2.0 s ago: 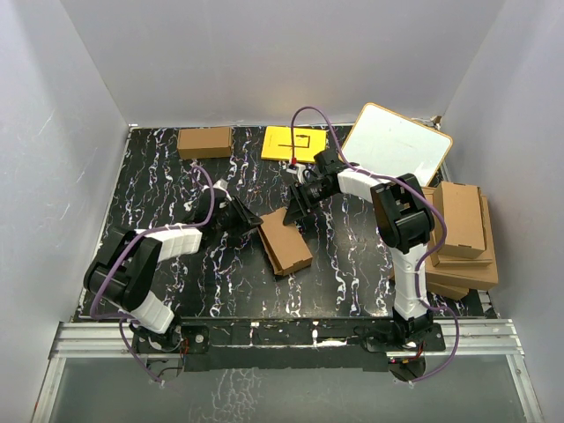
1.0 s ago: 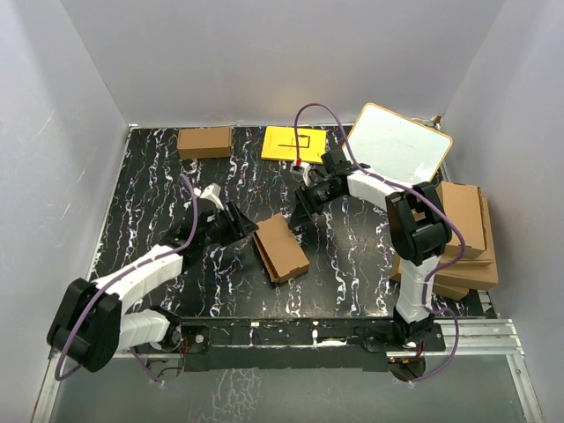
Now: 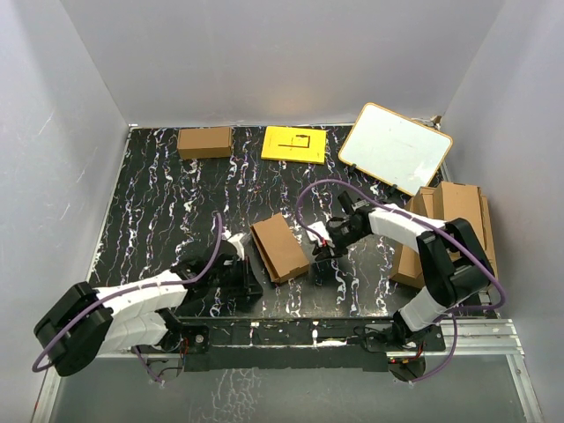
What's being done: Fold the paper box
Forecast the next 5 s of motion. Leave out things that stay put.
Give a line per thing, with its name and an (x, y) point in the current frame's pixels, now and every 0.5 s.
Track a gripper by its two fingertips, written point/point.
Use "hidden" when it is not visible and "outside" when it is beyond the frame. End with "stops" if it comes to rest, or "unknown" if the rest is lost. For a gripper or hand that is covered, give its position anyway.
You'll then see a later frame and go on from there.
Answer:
robot's left gripper: (261, 289)/(262, 289) (270, 287)/(271, 287) (275, 283)/(276, 283) (271, 276)/(272, 275) (268, 276)/(270, 276) (261, 278)/(262, 278) (270, 276)/(271, 276) (269, 276)/(271, 276) (262, 273)/(263, 273) (267, 276)/(269, 276) (267, 277)/(268, 277)
robot's right gripper: (314, 260)/(312, 256) (308, 267)/(308, 266) (308, 269)/(307, 268) (306, 273)/(306, 272) (307, 271)/(306, 269) (306, 268)/(306, 267) (304, 271)/(304, 270) (305, 271)/(304, 270) (306, 266)/(305, 264) (302, 272)/(302, 271) (302, 270)/(302, 268)

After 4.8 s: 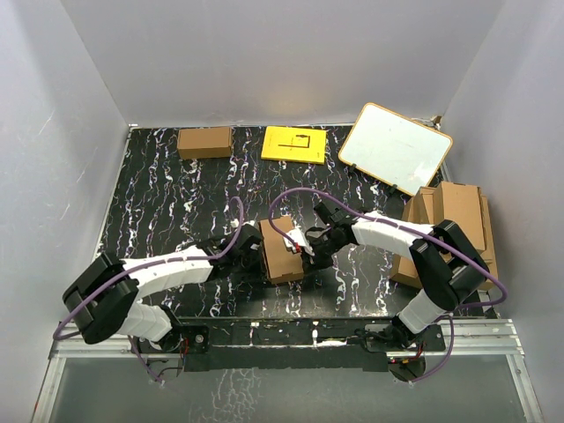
brown cardboard box: (280, 249) (278, 248) (278, 248) (274, 248) (272, 249) (271, 252) (271, 255) (271, 258) stops
robot's left gripper: (268, 278)/(269, 278) (254, 264)/(255, 264) (241, 241)/(242, 241) (252, 231)/(253, 231) (252, 230)/(253, 230) (249, 233)/(250, 232) (248, 233)/(252, 232) (243, 251)/(245, 250) (257, 277)/(258, 277) (256, 275)/(258, 275) (257, 294)/(258, 294)
robot's right gripper: (302, 273)/(302, 272) (313, 247)/(313, 244) (299, 223)/(298, 219) (282, 221)/(281, 218) (280, 221)/(279, 218) (278, 225)/(277, 221) (289, 234)/(287, 223) (301, 257)/(300, 249) (292, 270)/(291, 266) (301, 266)/(299, 262) (300, 276)/(299, 274)

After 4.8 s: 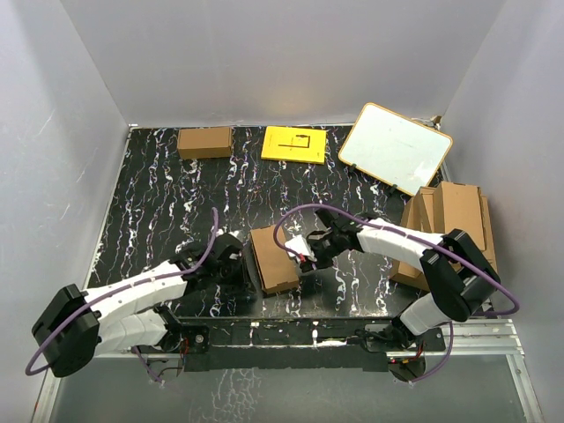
brown cardboard box: (275, 260) (277, 259) (279, 257) (279, 253) (277, 251) stops
robot's left gripper: (254, 291)/(255, 291) (265, 290)/(266, 290) (266, 289)/(267, 289) (263, 283)/(265, 282) (260, 282)/(262, 281) (261, 286)/(262, 286) (266, 283)/(267, 283) (257, 276)/(268, 274) (242, 249)/(268, 244) stops
robot's right gripper: (301, 272)/(300, 270) (298, 282)/(298, 280) (300, 282)/(299, 281) (299, 281)/(298, 278) (300, 275)/(299, 271) (298, 276)/(297, 273) (299, 277)/(298, 273) (310, 259)/(308, 248) (295, 232)/(296, 217) (286, 237)/(291, 234) (285, 240)/(288, 239)

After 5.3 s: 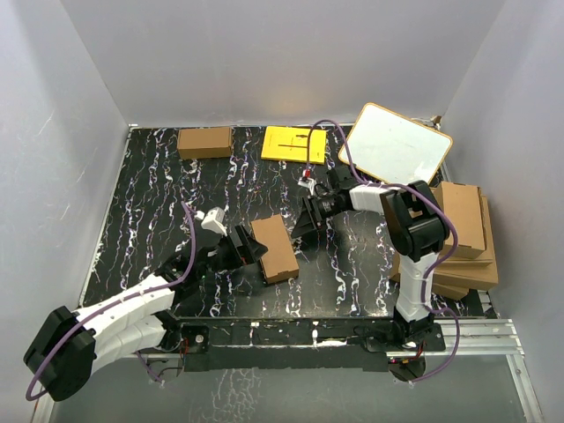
brown cardboard box: (275, 249) (275, 249) (275, 249) (280, 239) (279, 241) (279, 243) (283, 240) (290, 234) (294, 229) (296, 229) (302, 228)
robot's left gripper: (244, 253)/(266, 247) (245, 255)/(266, 248) (246, 256)/(266, 248) (248, 258)/(267, 248) (258, 251)/(272, 245) (261, 245)/(272, 240) (255, 248)/(260, 246) (252, 256)/(258, 253) (269, 248)/(272, 246) (287, 229)/(291, 228) (291, 228)/(294, 227)
robot's right gripper: (291, 235)/(293, 235) (291, 235)/(294, 235) (288, 241)/(291, 241) (295, 237)/(297, 237) (296, 237)/(299, 238) (300, 232)/(304, 231) (291, 234)/(294, 233) (297, 232)/(300, 232) (303, 232)/(306, 232) (309, 219)/(313, 218) (300, 230)/(304, 228)

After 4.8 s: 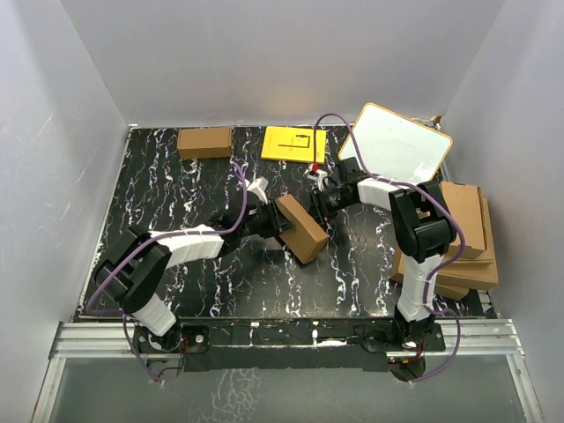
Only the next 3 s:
brown cardboard box: (300, 228) (304, 227) (307, 226) (298, 236) (290, 243) stops
robot's left gripper: (292, 227)/(295, 226) (293, 225)/(297, 224) (293, 222)/(297, 221) (261, 236)/(271, 235) (230, 187)/(258, 189) (233, 133)/(268, 138) (227, 138)/(262, 143)
robot's right gripper: (301, 228)/(304, 227) (316, 220)/(321, 217) (326, 209)/(331, 205) (308, 230)/(312, 226) (338, 161)/(356, 132) (374, 98)/(405, 76) (387, 92)/(419, 80)

